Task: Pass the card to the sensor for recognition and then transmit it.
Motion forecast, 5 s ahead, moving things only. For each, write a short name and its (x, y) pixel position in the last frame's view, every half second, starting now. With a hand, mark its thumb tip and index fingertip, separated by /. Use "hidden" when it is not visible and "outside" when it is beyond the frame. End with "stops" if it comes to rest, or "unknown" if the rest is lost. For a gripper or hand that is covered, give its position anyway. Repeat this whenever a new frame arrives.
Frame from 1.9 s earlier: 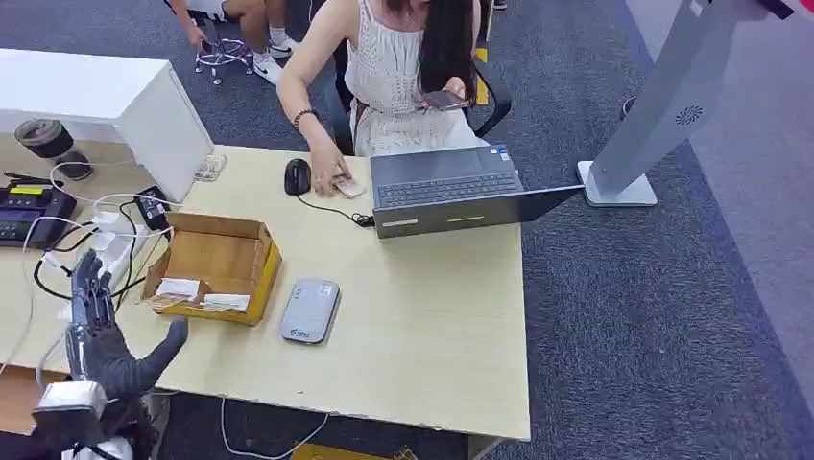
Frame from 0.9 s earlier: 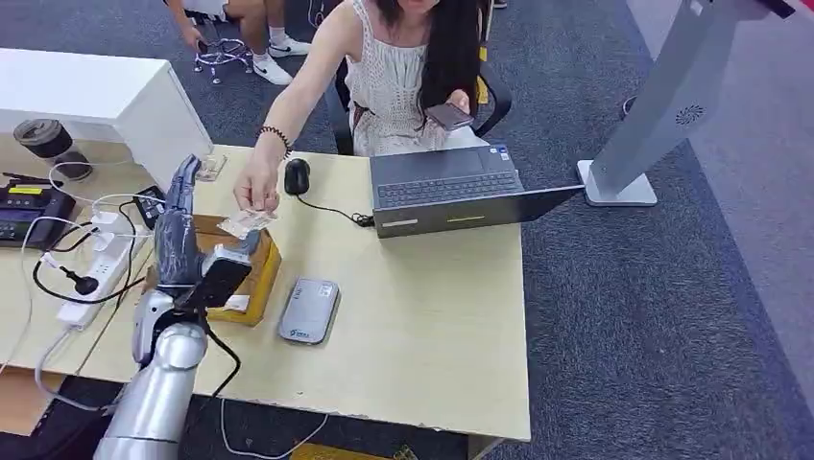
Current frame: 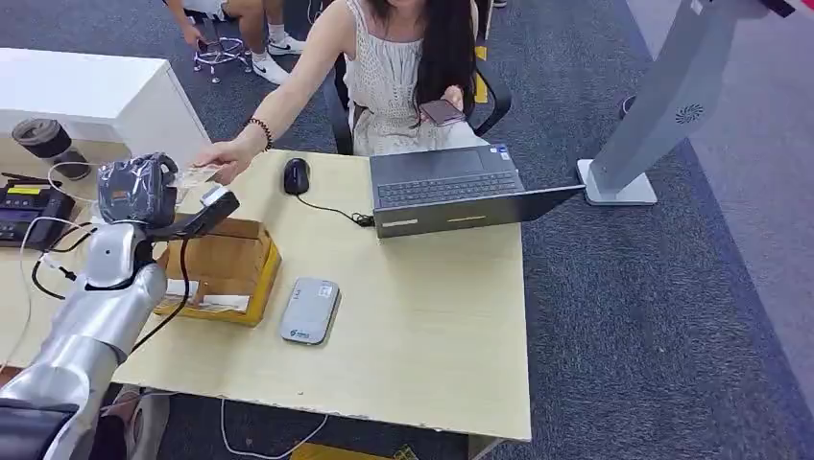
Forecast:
pale ID card: (196, 175) (198, 170) (200, 176) (197, 178) (194, 174) (190, 171) (217, 194) (265, 235) (280, 250) stops
yellow hotel card: (164, 301) (164, 301) (164, 301) (164, 301) (164, 301) (164, 301) (186, 319) (223, 349) (232, 365) stops
robot hand: (178, 186)/(170, 163) (180, 183)/(176, 162) (186, 192)/(174, 139) (188, 195)/(172, 131) (186, 188)/(175, 143) (184, 181)/(178, 155) (212, 202)/(211, 185) (260, 243)/(263, 226) (274, 258)/(279, 241) stops
human hand on the left: (207, 172)/(196, 170) (208, 164)/(198, 164) (211, 168)/(200, 169) (234, 166)/(226, 168) (272, 156)/(269, 161) (310, 146)/(312, 154) (330, 150)/(331, 159) (337, 163)/(333, 172) (338, 165)/(333, 174) (332, 166)/(330, 175) (288, 173)/(283, 182)

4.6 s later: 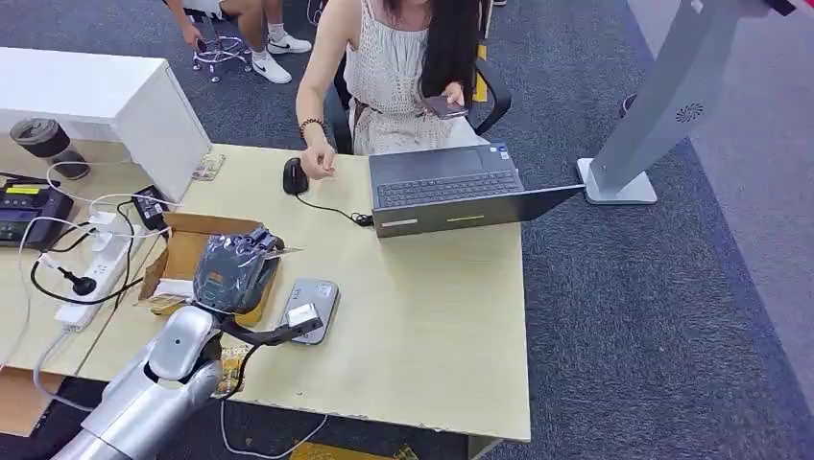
pale ID card: (281, 252) (281, 252) (280, 253) (341, 281) (364, 287) (360, 287) hidden hidden hidden hidden hidden
dark smartphone: (445, 107) (444, 109) (440, 108) (437, 102) (442, 95) (449, 91) stops
robot hand: (275, 259)/(280, 243) (275, 259)/(280, 243) (275, 259)/(280, 244) (336, 286)/(344, 268) (359, 291)/(369, 272) (356, 291)/(365, 273) (337, 291)/(346, 273) (315, 289)/(323, 269) (309, 278)/(316, 257) (287, 218)/(294, 196) (265, 158)/(271, 134)
human hand on the left: (331, 166)/(329, 175) (277, 174)/(271, 184) (226, 206)/(228, 217) (263, 181)/(257, 190) (270, 162)/(261, 168) (262, 166)/(253, 174) (260, 173)/(251, 182) (261, 174)/(252, 183) (260, 169)/(252, 178) (259, 144)/(251, 154) (257, 118)/(250, 129)
human hand on the right: (450, 99)/(429, 111) (449, 100)/(426, 113) (445, 99)/(421, 114) (441, 93)/(419, 107) (443, 86)/(425, 100) (446, 83)/(430, 97) stops

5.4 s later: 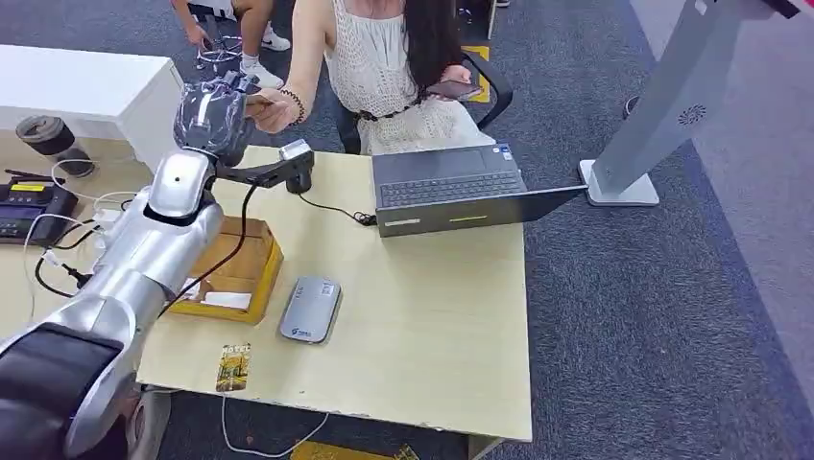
pale ID card: (256, 100) (307, 149) (348, 188) stops
yellow hotel card: (233, 367) (233, 367) (233, 367) (237, 368) (248, 372) (225, 322) (193, 294) (177, 300) stops
dark smartphone: (454, 90) (448, 101) (446, 111) (463, 118) (466, 122) (459, 124) (450, 121) (443, 115) (436, 109) (428, 104) (423, 101)
robot hand: (248, 111)/(253, 85) (266, 205)/(271, 161) (271, 299)/(272, 240) (226, 371)/(215, 313) (209, 374)/(194, 313) (198, 374)/(178, 313) (189, 374)/(167, 311) (189, 372)/(167, 306) (196, 365)/(179, 299) (204, 359)/(190, 293) (207, 354)/(197, 287)
human hand on the left: (256, 98)/(249, 109) (263, 151)/(259, 162) (265, 222)/(258, 235) (256, 346)/(231, 369) (259, 370)/(242, 383) (231, 318)/(217, 331) (205, 289)/(185, 299) (206, 280)/(180, 286) (226, 237)/(206, 243) (246, 194)/(232, 201) (258, 168)/(248, 175)
human hand on the right: (449, 80)/(434, 97) (450, 90)/(430, 106) (455, 99)/(431, 115) (471, 105)/(445, 123) (474, 109)/(448, 128) (469, 113)/(442, 130) (460, 110)/(434, 127) (452, 102)/(427, 121) (444, 98)/(420, 114) (436, 94)/(413, 108) (430, 92)/(408, 105)

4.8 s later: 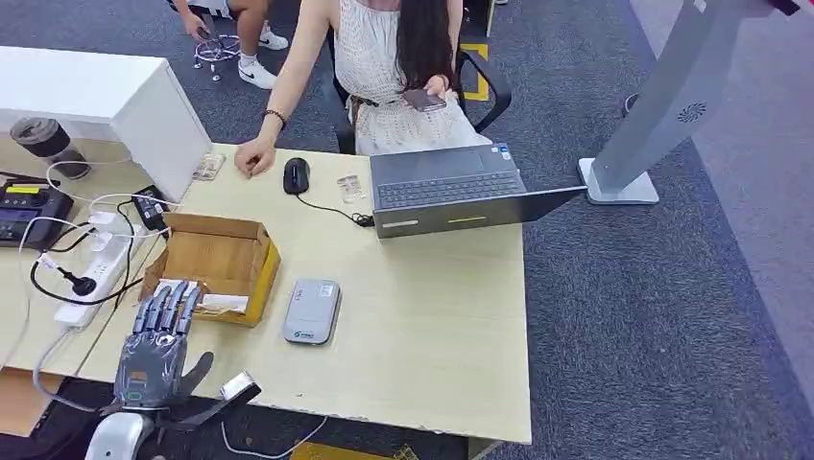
yellow hotel card: (177, 301) hidden hidden hidden hidden hidden hidden hidden hidden (214, 303) (215, 297)
yellow cardboard box: (214, 268) (214, 268) (214, 268) (214, 268) (214, 268) (214, 268) (214, 268) (214, 268) (212, 271) (208, 280) (206, 286)
robot hand: (209, 355)/(197, 288) (204, 353)/(196, 284) (203, 348)/(198, 277) (213, 335)/(209, 266) (220, 321)/(214, 251) (219, 319)/(211, 249) (220, 323)/(214, 253) (220, 323)/(215, 252) (217, 318)/(215, 268) (212, 311)/(216, 292) (213, 305)/(216, 285)

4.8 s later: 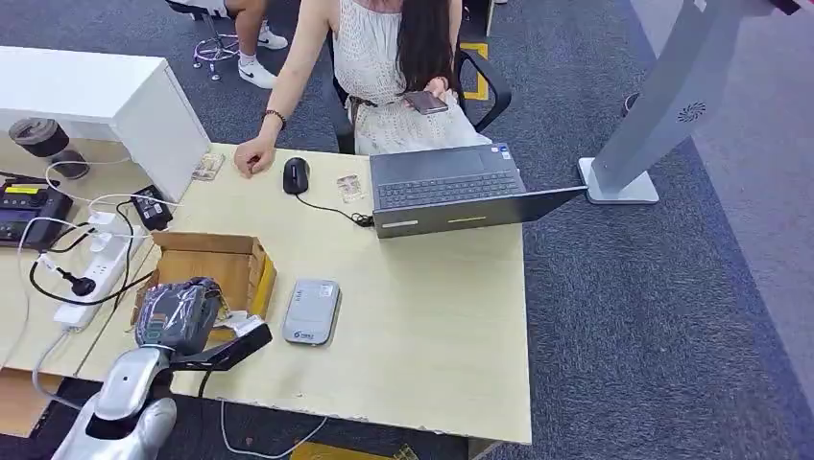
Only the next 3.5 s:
yellow hotel card: (214, 304) (216, 288) (218, 276) (219, 247) (232, 111) (234, 79) hidden (242, 137)
robot hand: (212, 311)/(216, 292) (213, 295)/(215, 273) (214, 283)/(215, 261) (215, 254)/(212, 233) (225, 114)/(218, 86) (230, 84)/(224, 56) (238, 109)/(233, 84) (243, 136)/(237, 65)
human hand on the left: (258, 168)/(248, 175) (258, 168)/(248, 175) (258, 168)/(248, 175) (259, 166)/(249, 175) (234, 131)/(238, 156) (240, 83)/(235, 96) (247, 104)/(239, 121) (245, 125)/(239, 139)

